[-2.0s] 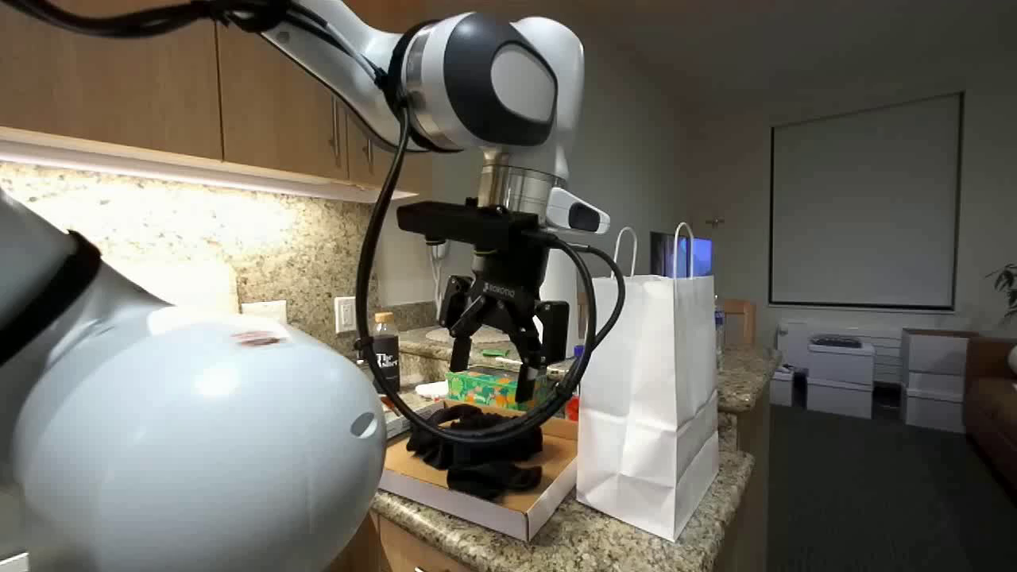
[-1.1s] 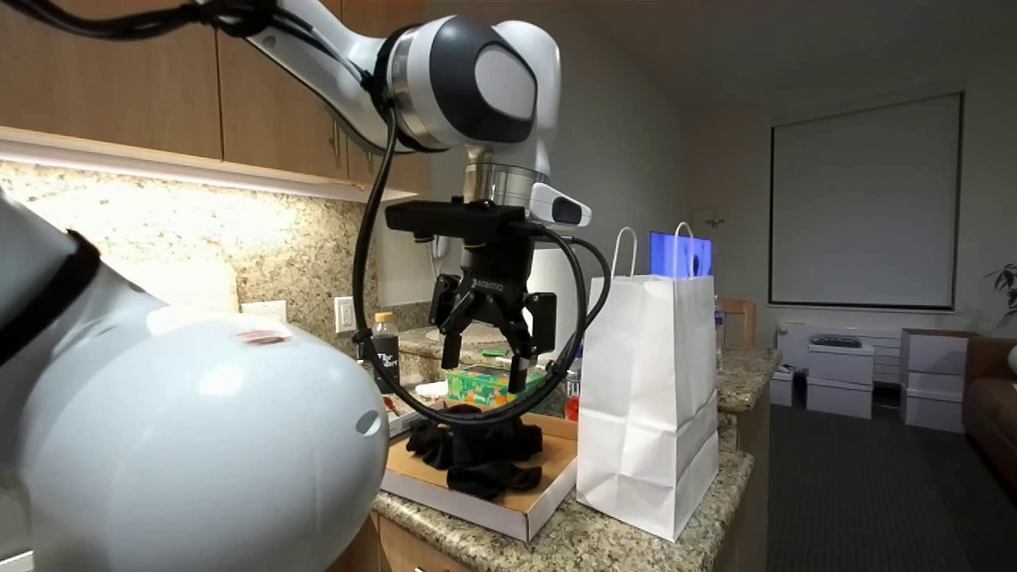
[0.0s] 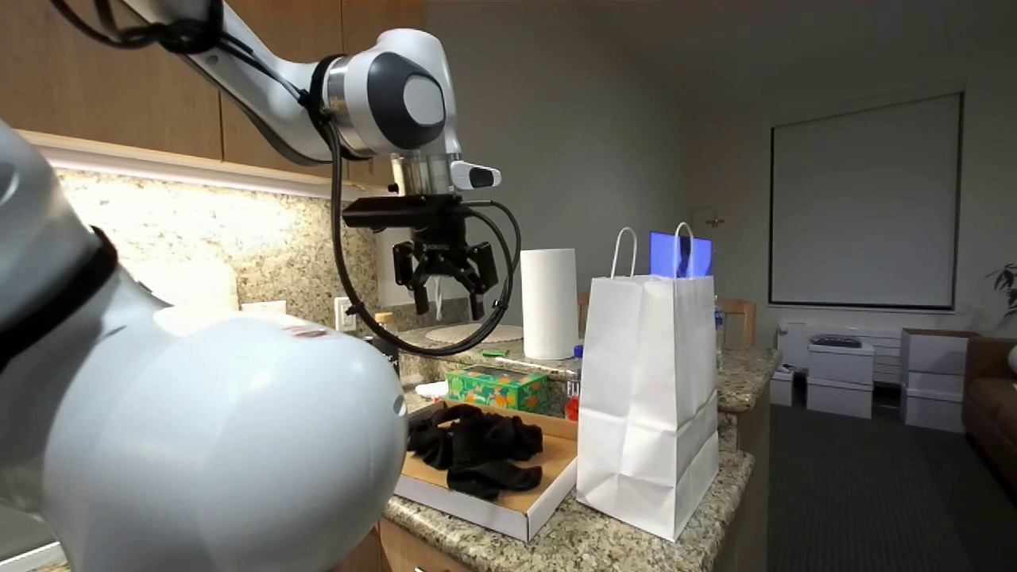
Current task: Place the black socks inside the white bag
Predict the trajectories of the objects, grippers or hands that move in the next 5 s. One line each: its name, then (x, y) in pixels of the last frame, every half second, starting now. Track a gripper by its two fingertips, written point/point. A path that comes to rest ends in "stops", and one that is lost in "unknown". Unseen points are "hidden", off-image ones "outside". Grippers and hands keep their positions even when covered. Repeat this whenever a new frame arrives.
gripper: (477, 317)/(427, 313) (478, 316)/(428, 312) (476, 318)/(430, 316) (470, 368)/(424, 365) (469, 372)/(424, 369) (469, 400)/(426, 396) (477, 434)/(436, 428) (465, 442)/(442, 438) (460, 441)/(458, 441) (464, 431)/(460, 430) (464, 392)/(461, 391)

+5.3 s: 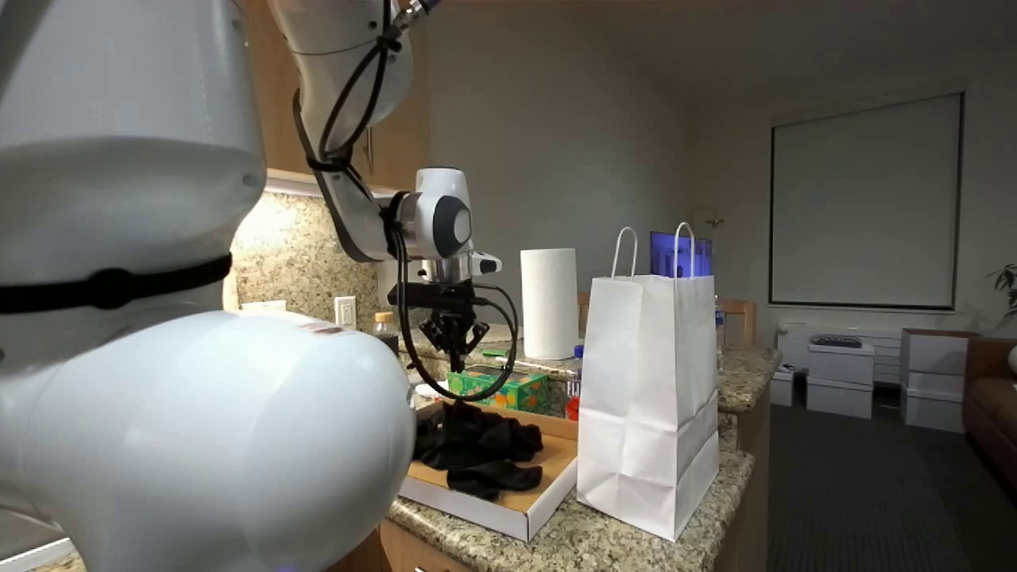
black sock: (456, 423) (456, 423) (456, 423) (456, 424) (456, 424) (452, 413) (446, 385) (447, 345) (474, 277) (516, 203) (580, 160)
gripper: (460, 373)/(457, 372) (447, 377)/(437, 375) (463, 419)/(431, 413) (469, 428)/(441, 424) (461, 424)/(455, 423) (456, 403)/(452, 402) (441, 372)/(437, 371) (446, 330)/(441, 330) (474, 264)/(470, 264) (516, 185)/(512, 185) (581, 142)/(577, 141)

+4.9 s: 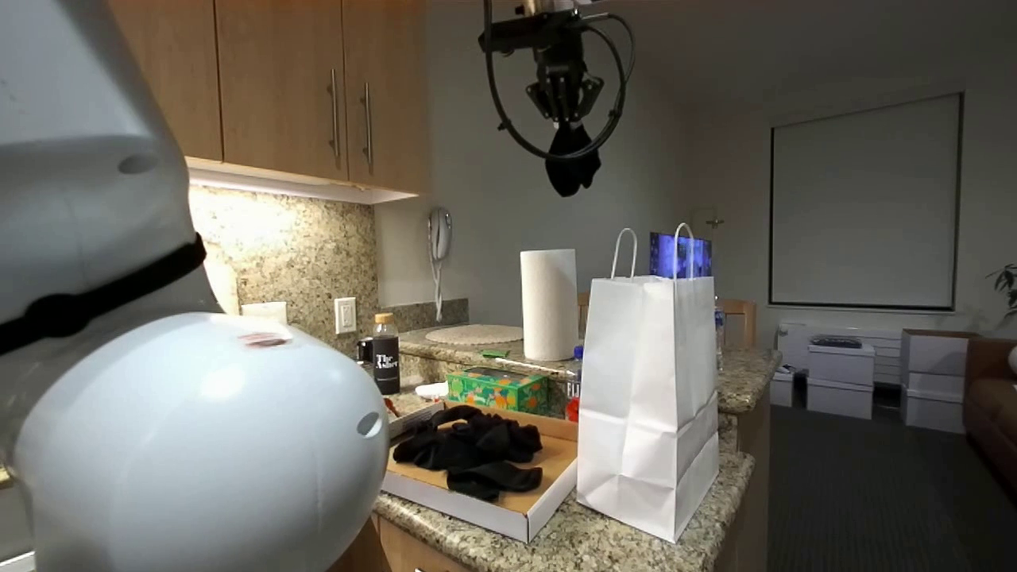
black sock: (572, 161) (619, 163) (633, 190) (633, 223) (637, 248) hidden hidden hidden hidden hidden hidden
gripper: (573, 143)/(569, 143) (629, 141)/(625, 141) (638, 176)/(634, 175) (638, 207)/(635, 207) (644, 234)/(641, 233) (647, 235)/(636, 232) (658, 223)/(627, 216) (633, 188)/(594, 181) (544, 231)/(505, 224) (498, 294)/(456, 286) (506, 350)/(464, 342)

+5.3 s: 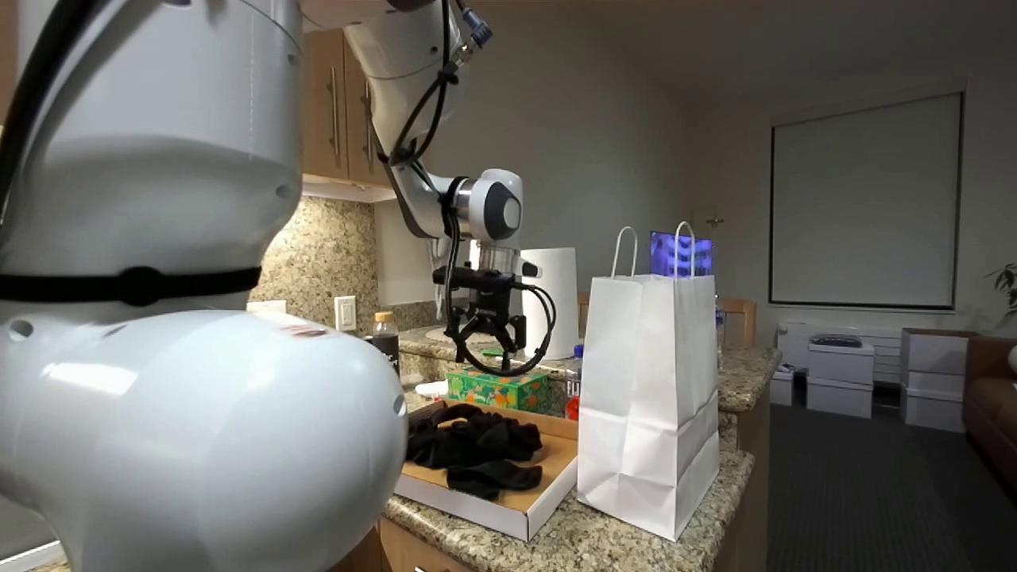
black sock: (513, 439) (513, 439) (513, 439) (513, 439) (514, 443) (517, 444) (518, 418) (517, 370) (502, 317) (502, 254) (536, 218)
gripper: (504, 371)/(463, 363) (497, 401)/(456, 391) (514, 417)/(477, 407) (523, 440)/(487, 428) (516, 449)/(496, 442) (508, 445)/(504, 444) (517, 421)/(514, 420) (515, 367)/(512, 366) (493, 308)/(489, 308) (497, 246)/(494, 246) (528, 208)/(524, 207)

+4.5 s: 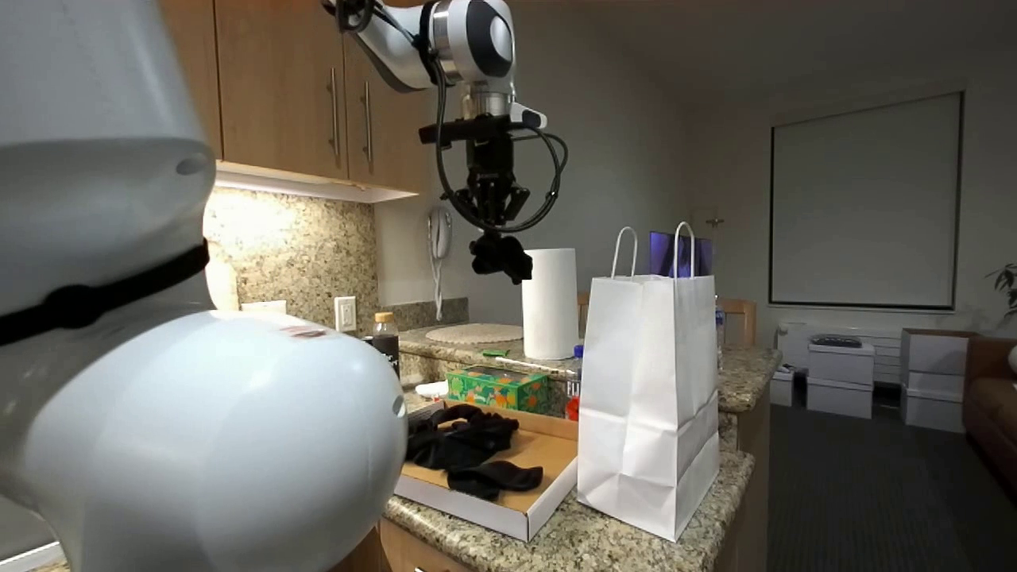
black sock: (501, 256) (533, 221) (578, 189) (615, 188) (630, 224) (638, 251) (644, 263) hidden hidden hidden hidden
gripper: (496, 248)/(492, 248) (525, 211)/(521, 210) (567, 174)/(564, 174) (615, 165)/(611, 164) (625, 209)/(622, 208) (632, 243)/(629, 242) (641, 253)/(638, 251) (647, 255)/(630, 244) (649, 232)/(615, 212) (581, 205)/(545, 188) (505, 253)/(466, 238)

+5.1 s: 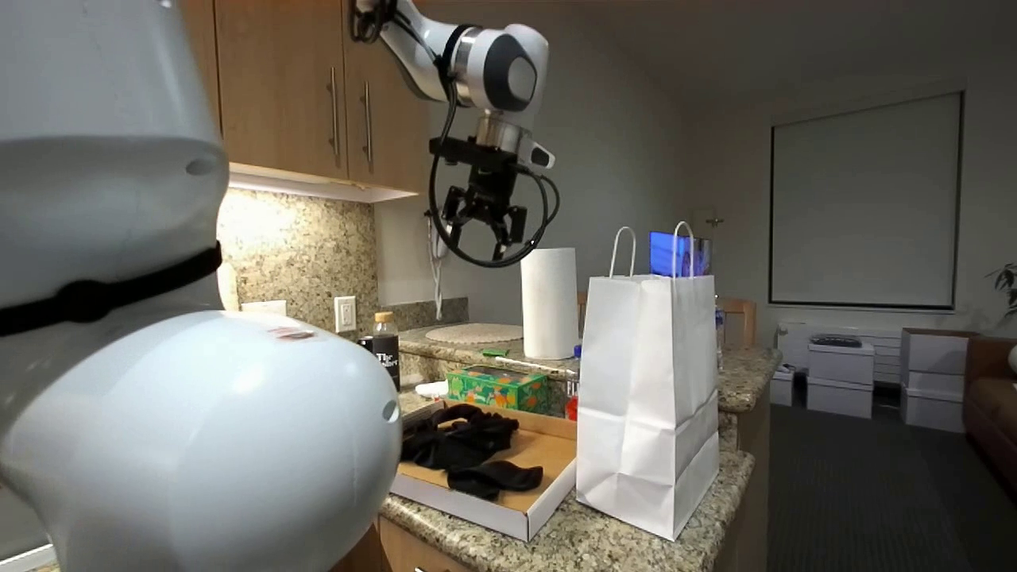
black sock: (472, 447) (472, 447) (472, 447) (472, 447) (472, 447) (475, 449) (479, 435) (483, 416) (489, 362) (495, 306) (501, 257)
gripper: (497, 262)/(457, 247) (489, 333)/(447, 322) (492, 379)/(452, 368) (488, 423)/(451, 411) (485, 451)/(456, 440) (479, 453)/(468, 449) (488, 451)/(485, 450) (489, 412)/(485, 411) (490, 355)/(486, 355) (501, 289)/(497, 289) (514, 240)/(510, 240)

